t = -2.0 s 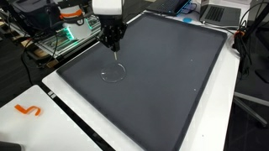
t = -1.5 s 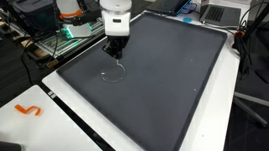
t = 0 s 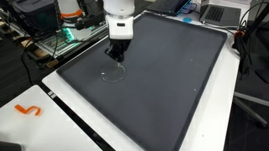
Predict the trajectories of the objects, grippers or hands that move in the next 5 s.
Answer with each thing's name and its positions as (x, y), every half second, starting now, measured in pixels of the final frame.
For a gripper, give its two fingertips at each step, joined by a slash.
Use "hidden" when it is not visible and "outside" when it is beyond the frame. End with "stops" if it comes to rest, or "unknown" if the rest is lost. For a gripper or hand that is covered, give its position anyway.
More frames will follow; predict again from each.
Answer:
thin pale stick: (119, 63) (119, 62) (119, 58) (122, 54) (125, 56) (127, 60) (129, 63) (130, 65) stops
gripper: (118, 62)/(120, 60) (118, 61)/(119, 59) (117, 56)/(119, 54) (121, 50)/(123, 49) (126, 51)/(128, 50) (127, 57)/(129, 56) (132, 59)/(133, 59) (132, 60)/(134, 60) stops

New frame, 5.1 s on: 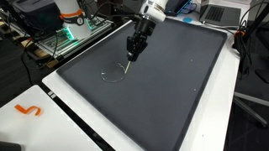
thin pale stick: (128, 65) (129, 63) (128, 60) (128, 56) (124, 55) (120, 52) (119, 52) (120, 56) (120, 58) stops
gripper: (130, 61)/(132, 61) (130, 59)/(132, 58) (128, 56)/(130, 55) (127, 54)/(129, 52) (122, 53)/(124, 51) (115, 51)/(116, 48) (114, 51)/(115, 48) (115, 56)/(116, 53) (114, 60)/(115, 57) (115, 62)/(115, 59) (116, 62)/(116, 59)

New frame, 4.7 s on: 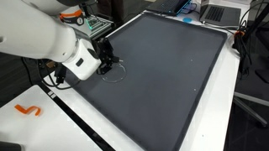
thin pale stick: (120, 60) (120, 60) (121, 60) (118, 61) (115, 62) (112, 62) (109, 58) (105, 53) (105, 51) (105, 55) (107, 64)
gripper: (115, 62)/(115, 59) (116, 63)/(116, 60) (116, 62)/(116, 60) (116, 63)/(117, 60) (113, 64)/(114, 61) (108, 60)/(109, 58) (103, 54)/(105, 52) (102, 50)/(104, 48) (102, 48)/(104, 46) (102, 50)/(104, 48) (104, 62)/(106, 59)

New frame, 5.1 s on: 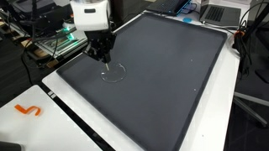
thin pale stick: (107, 65) (106, 70) (108, 71) (109, 72) (110, 72) (110, 73) (110, 71) (111, 67) (115, 62) (119, 61) (120, 63)
gripper: (104, 63)/(106, 61) (104, 67)/(106, 65) (107, 69)/(109, 67) (107, 71)/(109, 69) (107, 72)/(109, 70) (107, 72)/(109, 70) (108, 71)/(110, 69) (107, 65)/(110, 63) (113, 59)/(115, 57) (119, 56)/(122, 55) (120, 59)/(123, 58)

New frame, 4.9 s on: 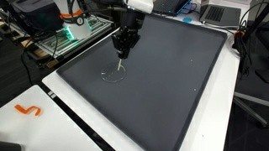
thin pale stick: (120, 62) (120, 64) (120, 65) (121, 64) (122, 63) (123, 63) (124, 63) (125, 63) (126, 62) (126, 60) (127, 59)
gripper: (121, 58)/(123, 58) (121, 60)/(123, 60) (122, 61)/(124, 61) (123, 59)/(125, 59) (125, 58)/(127, 59) (126, 58)/(128, 58) (127, 59)/(128, 59) (127, 59)/(129, 59) (126, 58)/(128, 58) (125, 57)/(127, 55) (125, 56)/(127, 54)

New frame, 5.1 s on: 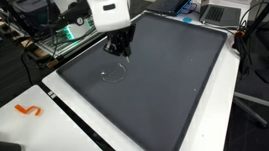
thin pale stick: (127, 58) (125, 57) (125, 58) (126, 62) (127, 66) (128, 65) (128, 65) (126, 64) (123, 63) (121, 63) (120, 62)
gripper: (124, 56)/(126, 54) (120, 56)/(122, 53) (119, 58)/(120, 55) (121, 65)/(122, 61) (121, 69)/(122, 65) (122, 68)/(123, 65) (122, 67)/(123, 64) (120, 66)/(121, 63) (117, 66)/(117, 63) (116, 66)/(116, 63) (115, 64)/(116, 61)

